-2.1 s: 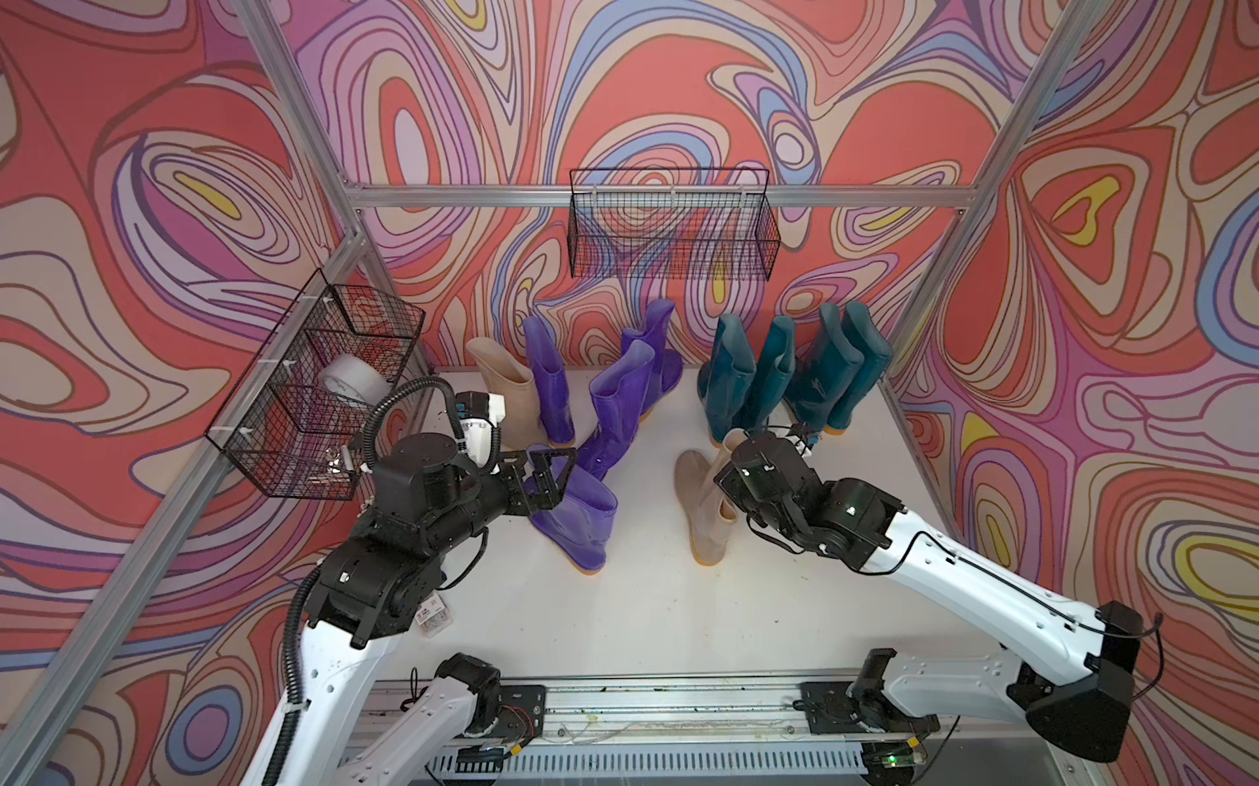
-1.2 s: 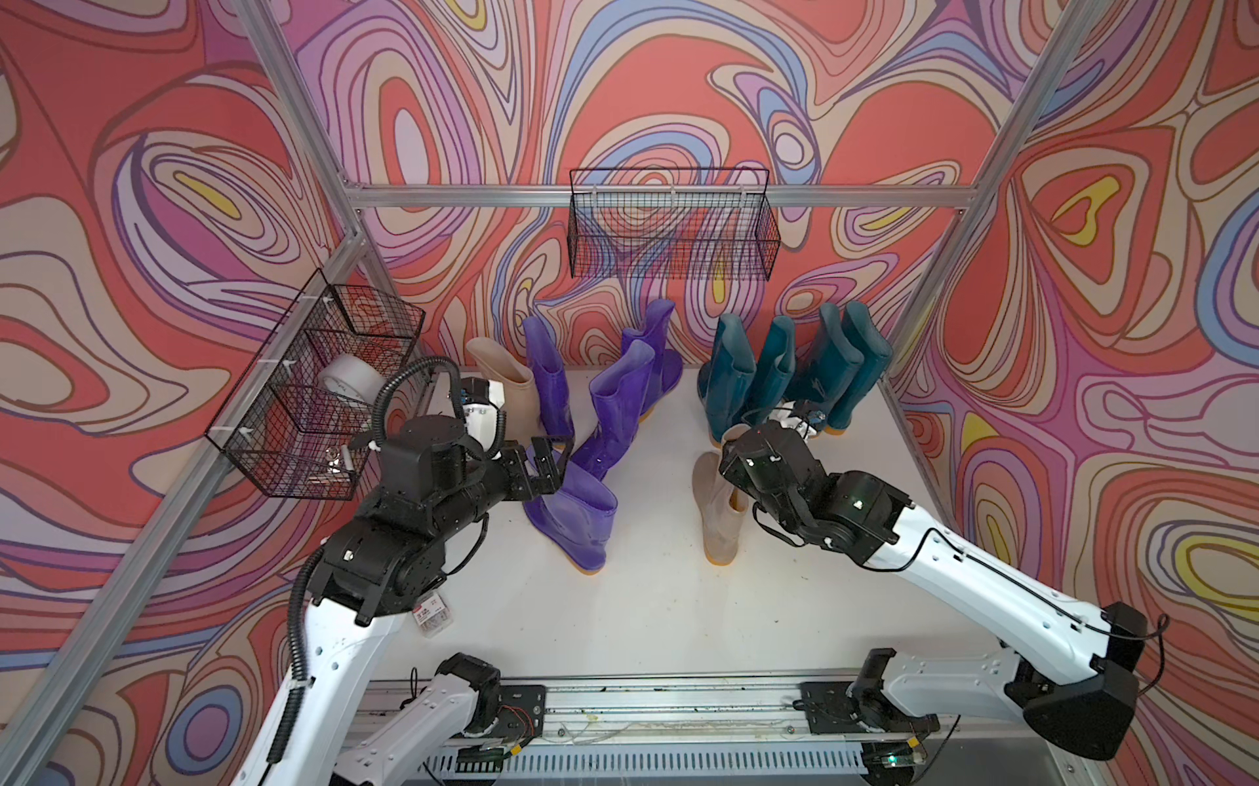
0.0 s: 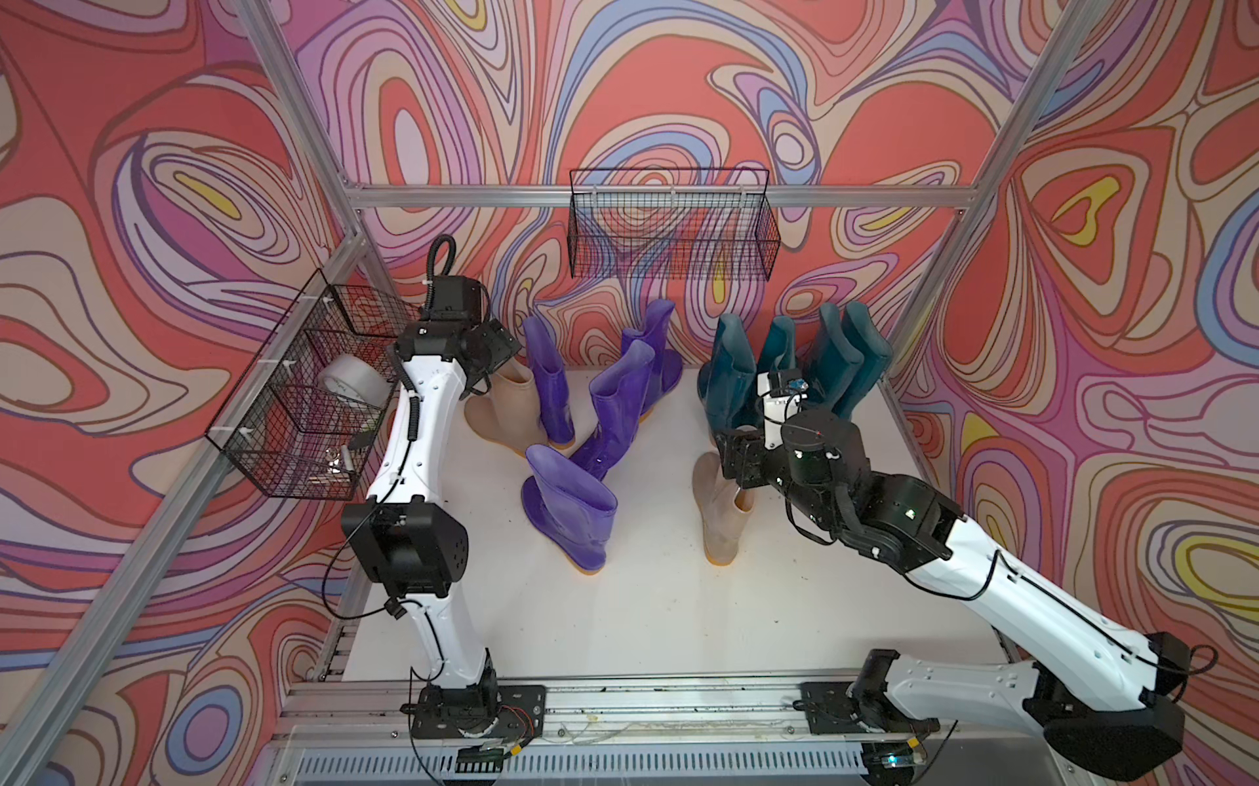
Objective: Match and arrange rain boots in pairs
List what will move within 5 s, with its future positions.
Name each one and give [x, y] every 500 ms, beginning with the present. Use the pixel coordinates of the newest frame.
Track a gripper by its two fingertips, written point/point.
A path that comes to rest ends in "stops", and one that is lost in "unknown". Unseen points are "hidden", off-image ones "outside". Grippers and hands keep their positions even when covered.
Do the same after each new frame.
beige rain boot: [506, 407] [506, 409] [508, 405] [511, 367] [579, 351] [660, 392] [682, 415] [677, 436] [673, 469] [672, 494] [675, 496]
robot's left gripper: [469, 379]/[506, 347] [494, 373]/[507, 362] [497, 358]/[498, 357] [503, 311]/[505, 310] [575, 272]/[577, 271] [679, 350]/[682, 350] [673, 363]/[675, 364] [672, 384]/[674, 385] [672, 434]/[674, 434] [685, 451]/[688, 451] [682, 461]/[689, 462]
robot's right gripper: [716, 430]/[759, 423] [713, 430]/[756, 422] [716, 429]/[758, 422] [720, 426]/[761, 421] [734, 406]/[776, 408] [800, 387]/[842, 401] [819, 397]/[862, 411] [809, 402]/[852, 414] [802, 413]/[844, 424] stops

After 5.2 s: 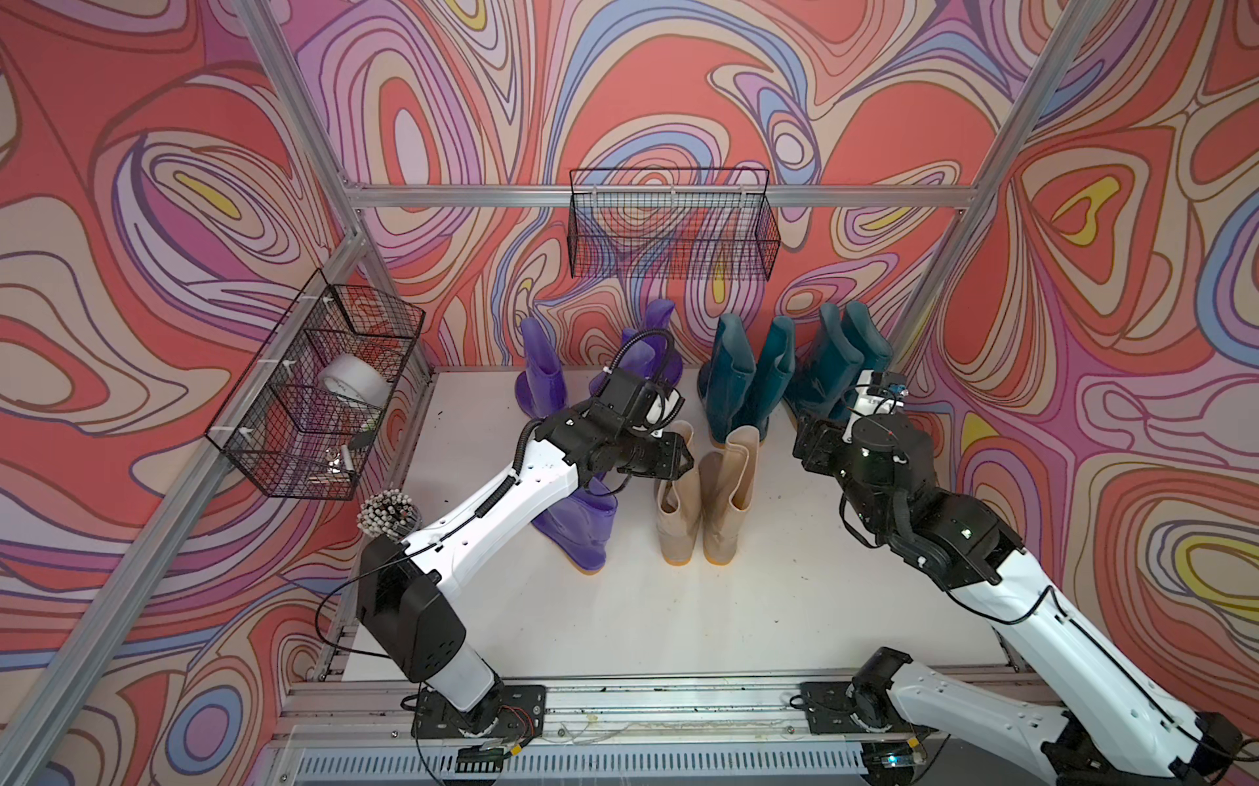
purple rain boot: [570, 509] [570, 509] [570, 510] [570, 512] [574, 511] [574, 512] [574, 513] [560, 515] [542, 516] [525, 519] [517, 531]
purple rain boot: [614, 413] [614, 413] [614, 413] [614, 413] [614, 413] [614, 413] [614, 413] [607, 417] [595, 424] [585, 432] [582, 437]
robot's left gripper: [675, 462]/[694, 464] [643, 412]/[690, 417] [530, 460]/[588, 443] [539, 483]/[595, 457] [527, 501]/[579, 464] [548, 496]/[597, 461] [550, 502]/[598, 468] [548, 474]/[550, 473] [519, 472]/[521, 471] [507, 487]/[510, 486] [503, 495]/[506, 494]
robot's right gripper: [802, 412]/[845, 421] [786, 410]/[827, 416] [735, 400]/[773, 399] [731, 399]/[769, 397] [729, 403]/[768, 400] [728, 406]/[767, 403] [726, 407]/[764, 404] [709, 403]/[742, 400] [629, 400]/[667, 380] [615, 420]/[645, 375] [604, 418]/[619, 367]

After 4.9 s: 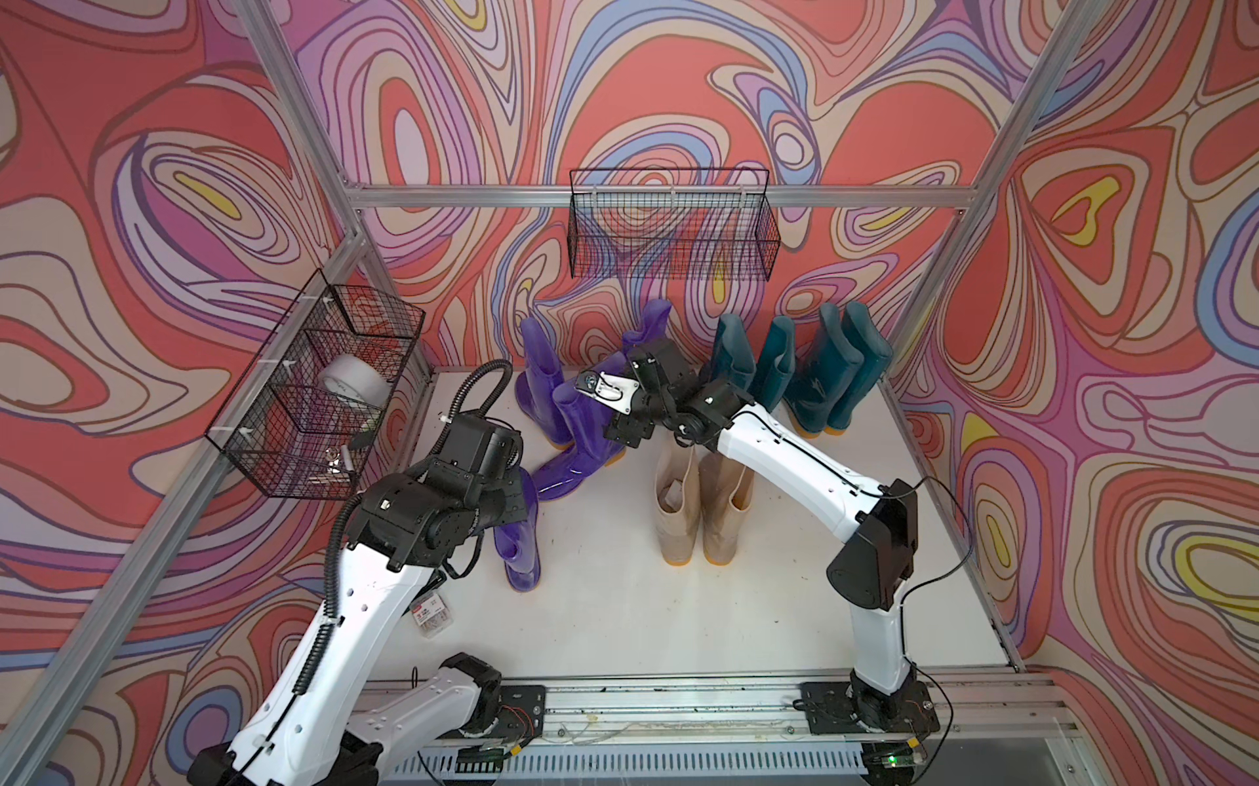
purple rain boot: [515, 529] [525, 538] [527, 538] [529, 538] [516, 525] [523, 515] [549, 513] [580, 497] stops
purple rain boot: [582, 436] [582, 438] [582, 438] [578, 441] [563, 452] [571, 473] [592, 498] [620, 495] [618, 505] stops
robot's left gripper: [502, 493]/[505, 493] [507, 503]/[510, 502] [509, 502]/[512, 502] [514, 500]/[517, 499] [500, 478]/[503, 478] [503, 499]/[506, 499] [547, 477]/[549, 477] [587, 461]/[589, 460] [575, 473]/[577, 472] stops
robot's right gripper: [606, 423]/[622, 373] [579, 409]/[588, 357] [587, 420]/[588, 384] [578, 404]/[578, 402] [548, 395]/[550, 393] [560, 435]/[562, 434] [568, 454]/[570, 453] [589, 448]/[591, 448] [606, 460]/[608, 460] [617, 462]/[619, 461] [621, 460]/[624, 459]

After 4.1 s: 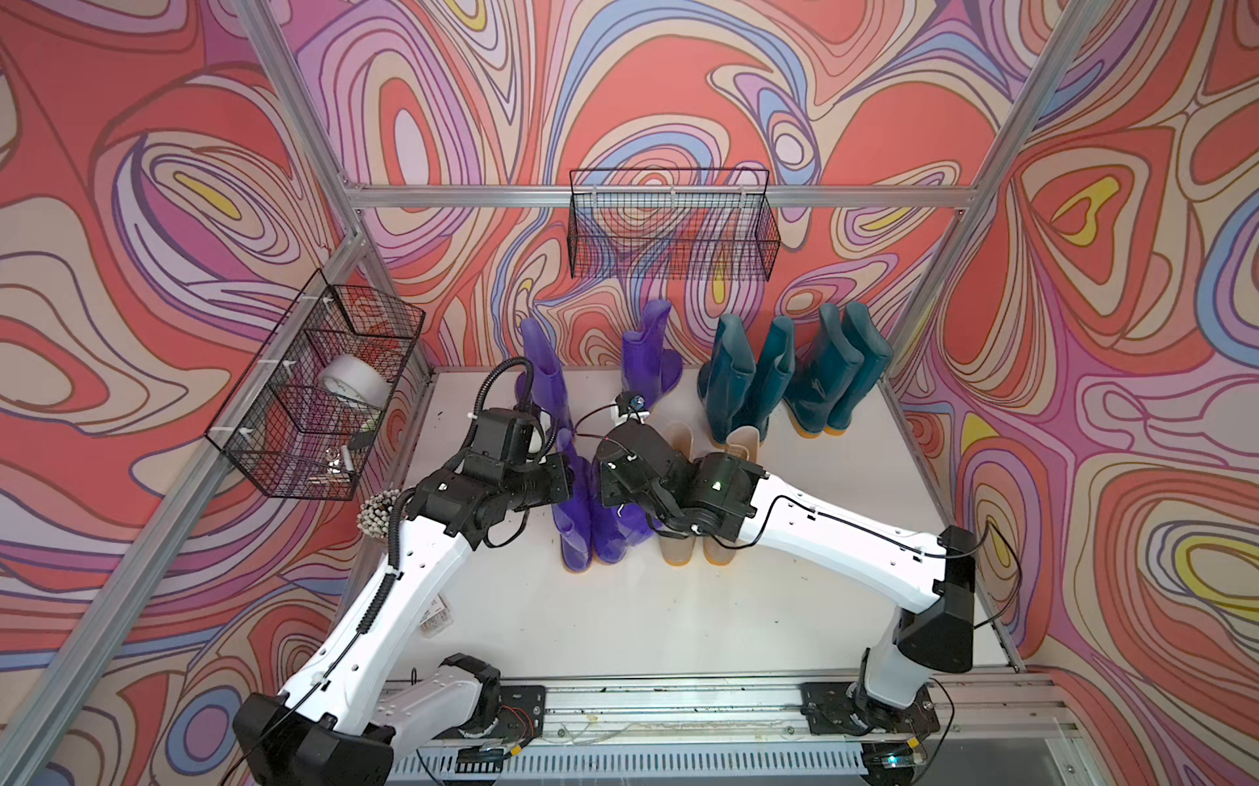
purple rain boot: [543, 381] [543, 381] [543, 381] [543, 381] [543, 381] [543, 381] [544, 386] [564, 390] [588, 391] stops
robot's left gripper: [571, 475]/[574, 474] [567, 476]/[569, 475] [575, 468]/[577, 468] [566, 468]/[590, 464] [526, 420]/[576, 411] [514, 387]/[561, 368] [529, 370]/[574, 354] [564, 368]/[566, 367] [596, 386]/[598, 386] [576, 378]/[605, 373] [529, 395]/[577, 388]
robot's right gripper: [608, 460]/[610, 460] [620, 461]/[622, 461] [614, 460]/[616, 459] [589, 455]/[612, 449] [604, 404]/[637, 396] [651, 391]/[690, 385] [659, 391]/[696, 387] [659, 387]/[695, 383] [637, 378]/[680, 377] [617, 359]/[658, 362] [632, 350]/[640, 350]

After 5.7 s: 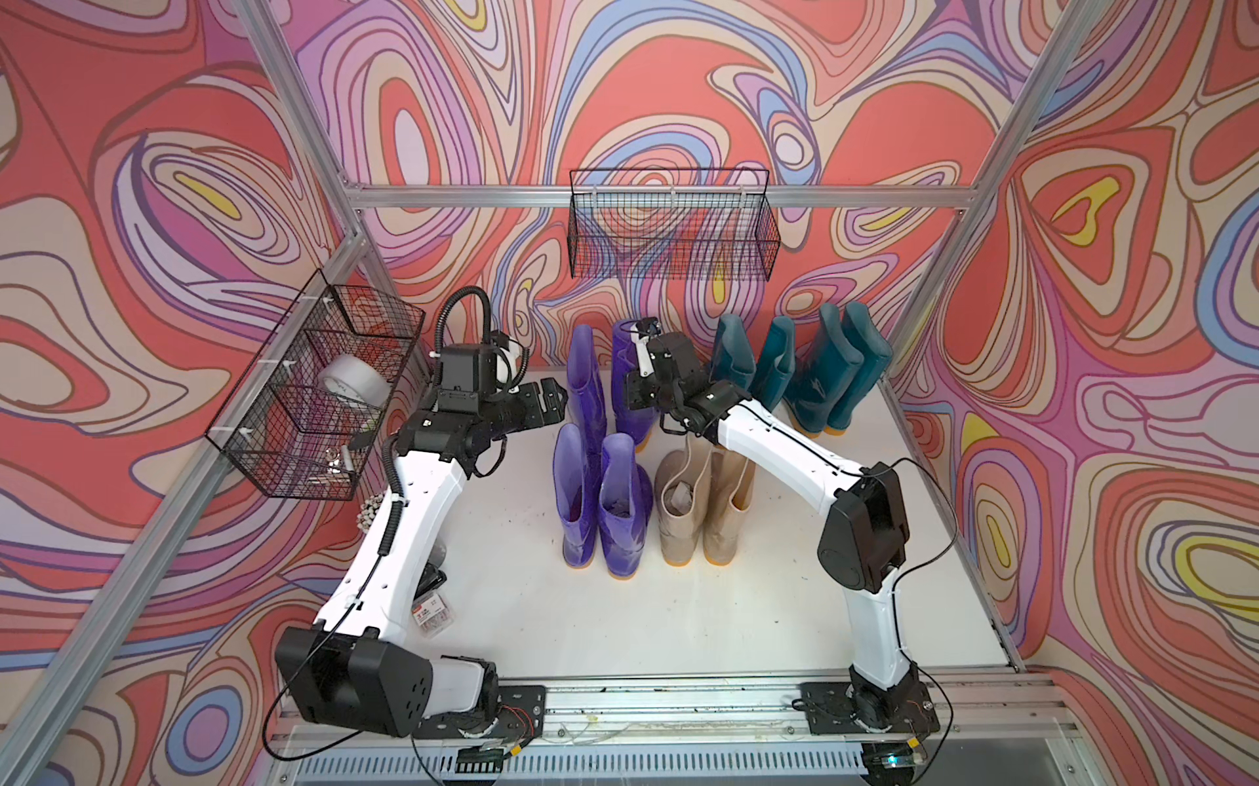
robot's left gripper: [522, 404]/[566, 395] [527, 406]/[570, 397] [530, 407]/[572, 397] [530, 407]/[571, 396] [531, 408]/[571, 397] [529, 409]/[569, 397] [529, 408]/[568, 395] [529, 409]/[567, 395] [531, 408]/[569, 394] [493, 394]/[543, 383] [502, 461]/[548, 448]
robot's right gripper: [624, 377]/[626, 376] [613, 395]/[615, 394] [600, 404]/[621, 395] [624, 330]/[662, 331] [619, 363]/[665, 372] [632, 363]/[633, 363] [626, 359]/[628, 359] [634, 362]/[636, 362] [617, 349]/[643, 346] [663, 335]/[710, 326] [756, 417]/[814, 413]

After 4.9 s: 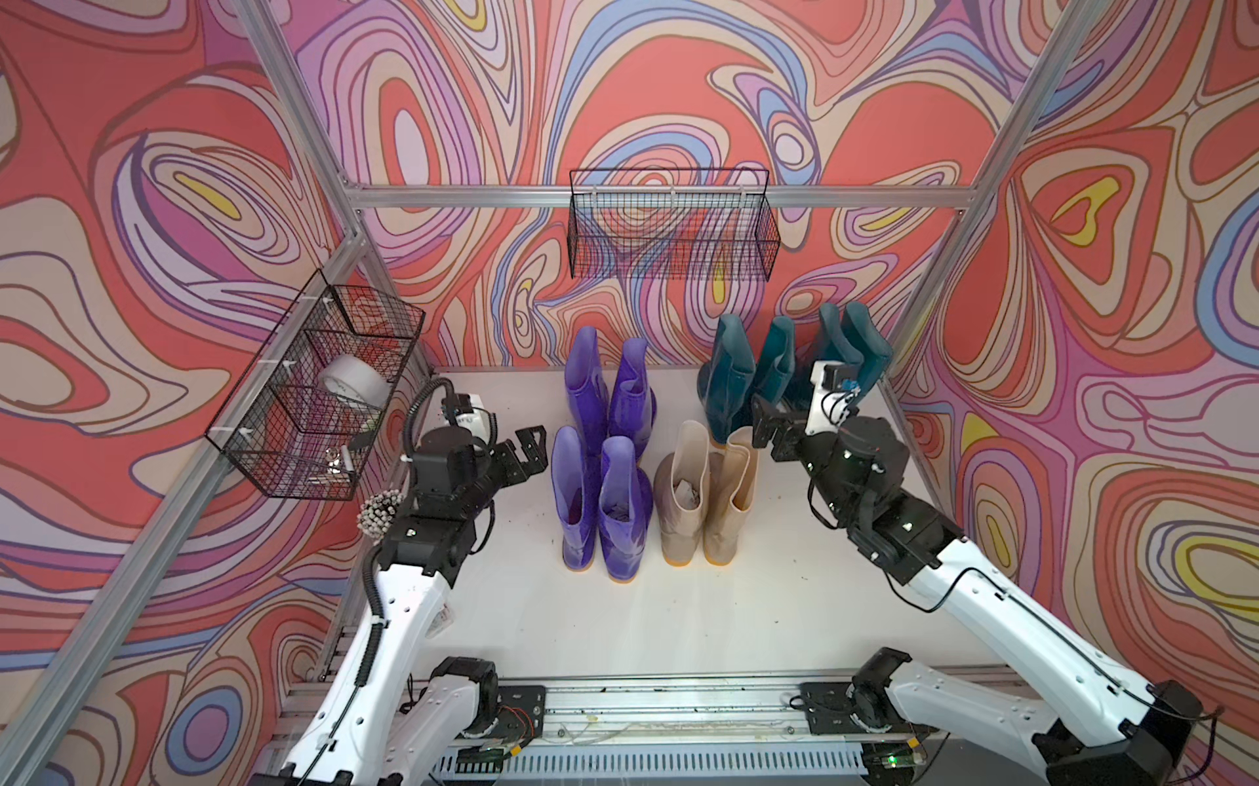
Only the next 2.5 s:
robot's left gripper: [496, 445]/[543, 430] [474, 443]/[526, 432] [484, 480]/[533, 477] [482, 492]/[529, 489] [483, 478]/[530, 476] [483, 478]/[530, 475]
robot's right gripper: [754, 398]/[812, 395] [814, 395]/[877, 404] [783, 451]/[834, 449] [772, 464]/[819, 461] [799, 450]/[847, 456] [801, 451]/[848, 458]

